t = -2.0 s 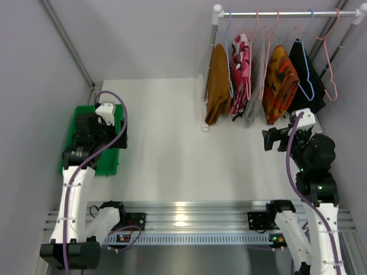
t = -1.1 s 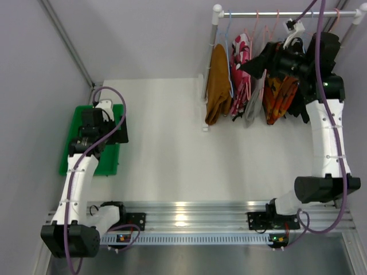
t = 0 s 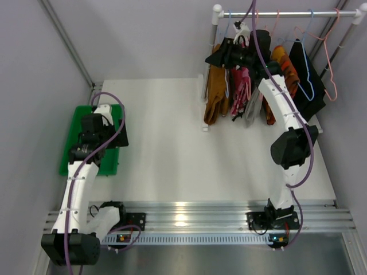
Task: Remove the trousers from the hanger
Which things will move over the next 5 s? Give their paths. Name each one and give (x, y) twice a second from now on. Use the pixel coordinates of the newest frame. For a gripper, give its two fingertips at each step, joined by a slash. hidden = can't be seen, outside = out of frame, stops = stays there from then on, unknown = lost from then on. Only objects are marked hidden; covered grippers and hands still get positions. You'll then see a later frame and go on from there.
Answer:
brown trousers: (217, 86) (214, 87) (213, 87) (221, 82) (221, 108) (192, 124) (168, 119) (171, 108) (165, 105) (161, 103) (159, 103)
blue wire hanger: (225, 56) (220, 57) (222, 53) (234, 48) (231, 75) (202, 94) (170, 78) (165, 64) (161, 61) (158, 61) (157, 62)
robot's left gripper: (104, 140)/(125, 138) (104, 140)/(125, 138) (104, 140)/(126, 138) (105, 136)/(126, 134) (117, 134)/(137, 140) (124, 138)/(143, 147) (123, 133)/(142, 143) (120, 122)/(140, 130) (137, 114)/(157, 124) (135, 108)/(154, 114) (143, 106)/(151, 109)
robot's right gripper: (205, 61)/(209, 61) (202, 62)/(202, 62) (206, 55)/(206, 55) (216, 49)/(216, 49) (210, 80)/(210, 80) (185, 103)/(185, 103) (156, 77)/(156, 77) (147, 63)/(147, 63) (143, 58)/(143, 58) (142, 58)/(142, 58) (139, 60)/(139, 60)

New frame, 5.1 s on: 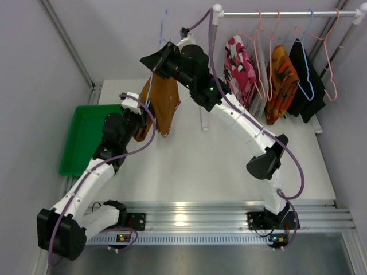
brown trousers: (158, 103) (150, 101) (117, 87) (74, 86) (40, 154) (53, 170) (78, 155) (102, 144) stops
blue wire hanger: (157, 62) (165, 80) (166, 96) (171, 108) (172, 109) (173, 112) (176, 110) (187, 98) (227, 94) (247, 80) (234, 52)
robot's left gripper: (146, 107)/(146, 107) (138, 100)/(139, 100) (124, 73)/(124, 73) (45, 68)/(46, 68) (22, 148)/(23, 148) (49, 158)/(49, 158) (92, 123)/(93, 123) (100, 121)/(120, 123) (81, 97)/(107, 100) (88, 107)/(112, 106) (91, 112)/(115, 112)
robot's right gripper: (140, 60)/(140, 60) (162, 85)/(162, 85) (164, 102)/(164, 102) (163, 108)/(163, 108) (163, 110)/(163, 110) (166, 114)/(166, 114) (167, 117)/(167, 117) (185, 100)/(185, 100) (242, 110)/(242, 110) (239, 72)/(239, 72) (226, 41)/(226, 41)

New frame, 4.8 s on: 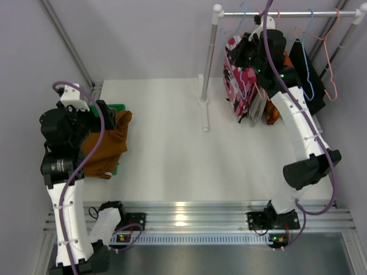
blue wire hanger: (236, 53) (230, 50) (225, 53) (223, 54) (222, 54) (220, 54) (220, 54) (220, 54) (220, 54) (222, 54) (224, 54)
pink camouflage trousers: (240, 77) (240, 77) (240, 77) (240, 77) (240, 77) (240, 77) (239, 78) (239, 79) (239, 76) (242, 69) (238, 101)
pink wire hanger: (253, 56) (253, 56) (253, 56) (253, 56) (253, 56) (253, 56) (253, 56) (251, 56) (251, 53) (255, 47) (256, 88)
robot's left gripper: (89, 110)/(114, 109) (90, 114)/(114, 114) (91, 117)/(115, 116) (91, 118)/(115, 117) (91, 122)/(115, 121) (92, 123)/(115, 121) (93, 125)/(116, 122) (94, 125)/(116, 122) (94, 125)/(116, 122) (90, 123)/(114, 119) (93, 124)/(117, 124)
robot's right gripper: (230, 53)/(230, 53) (220, 46)/(220, 46) (214, 57)/(220, 58) (225, 59)/(242, 58) (253, 57)/(268, 57) (241, 64)/(249, 65) (235, 67)/(237, 68) (233, 65)/(233, 66) (233, 59)/(233, 59) (237, 54)/(237, 54) (239, 97)/(239, 97)

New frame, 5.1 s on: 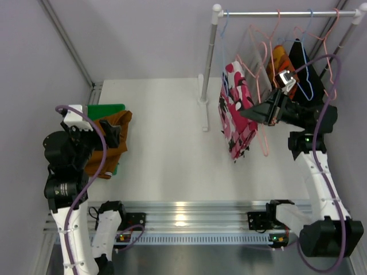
blue wire hanger: (225, 54) (224, 53) (217, 50) (219, 50) (221, 52) (225, 54) (225, 54) (225, 54) (223, 54) stops
pink camouflage trousers: (237, 110) (227, 141) (213, 136) (184, 104) (172, 87) (174, 84) (171, 83) (174, 80) (178, 79) stops
pink wire hanger: (256, 99) (255, 137) (222, 116) (184, 75) (168, 53) (165, 50) (165, 50) (168, 48) (171, 47) (173, 46) (175, 46)
robot's left gripper: (94, 126)/(118, 126) (99, 132)/(122, 132) (101, 135)/(123, 134) (107, 115)/(127, 116) (136, 118)/(154, 131) (149, 114)/(167, 124) (148, 107)/(165, 116) (147, 110)/(164, 121) (149, 104)/(167, 114) (153, 102)/(172, 112) (156, 102)/(176, 112)
robot's right gripper: (240, 113)/(240, 113) (244, 164)/(244, 164) (216, 140)/(216, 140) (168, 83)/(168, 83) (143, 60)/(143, 60) (143, 61)/(143, 61) (142, 63)/(142, 63) (144, 55)/(144, 55) (145, 55)/(145, 55) (146, 51)/(146, 51) (148, 48)/(148, 48)

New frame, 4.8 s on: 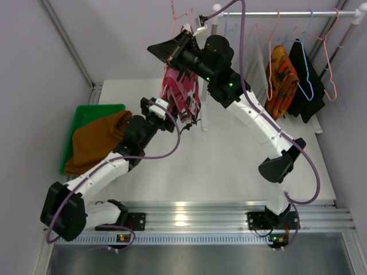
pink camouflage trousers: (181, 79) (180, 79) (179, 77) (180, 78) (177, 83) (171, 90) (146, 76) (73, 65) (27, 147) (36, 160) (50, 141)
pink wire hanger: (175, 46) (175, 46) (175, 46) (177, 46) (185, 48) (190, 64) (187, 85) (181, 105) (177, 112) (175, 113) (179, 111)
robot's left gripper: (157, 102)/(176, 113) (154, 97)/(174, 106) (152, 86)/(173, 95) (163, 91)/(164, 91) (161, 96)/(162, 96) (157, 82)/(158, 83) (122, 41)/(123, 41) (30, 16)/(31, 15) outside (6, 145)/(7, 144) (41, 105)/(42, 104)
robot's right gripper: (147, 49)/(147, 49) (148, 47)/(148, 47) (147, 47)/(147, 47) (148, 46)/(148, 46) (166, 46)/(166, 46) (175, 80)/(175, 80) (172, 101)/(172, 101) (170, 121)/(170, 121) (168, 125)/(168, 125) (168, 127)/(168, 127) (171, 123)/(171, 123)

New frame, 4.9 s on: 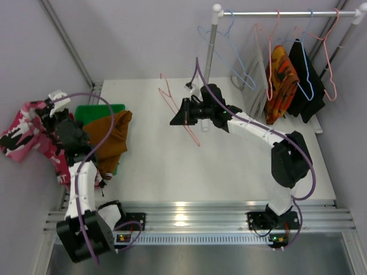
blue wire hanger: (227, 52) (227, 53) (228, 54) (227, 54) (227, 54) (227, 54) (228, 54) (226, 54) (224, 54) (221, 54) (219, 51)
pink camouflage trousers: (46, 141) (73, 139) (91, 140) (96, 145) stops
pink wire hanger: (178, 111) (185, 110) (191, 108) (191, 109) (207, 95) (238, 79) (268, 64) (257, 51) (247, 53) (239, 54) (237, 53)
robot's left gripper: (36, 110)/(37, 109) (88, 88)/(89, 88) (87, 119)/(88, 119) (95, 138)/(112, 143) (90, 103)/(115, 107) (95, 105)/(120, 108) (100, 111)/(124, 114) (101, 117)/(125, 121) stops
robot's right gripper: (170, 124)/(170, 124) (173, 123)/(173, 123) (183, 120)/(183, 120) (183, 121)/(183, 121) (200, 111)/(200, 111) (256, 115)/(256, 115) (257, 77)/(257, 77) (234, 58)/(234, 58) (228, 63)/(233, 65) (254, 68)/(263, 72) (268, 64)/(277, 69)

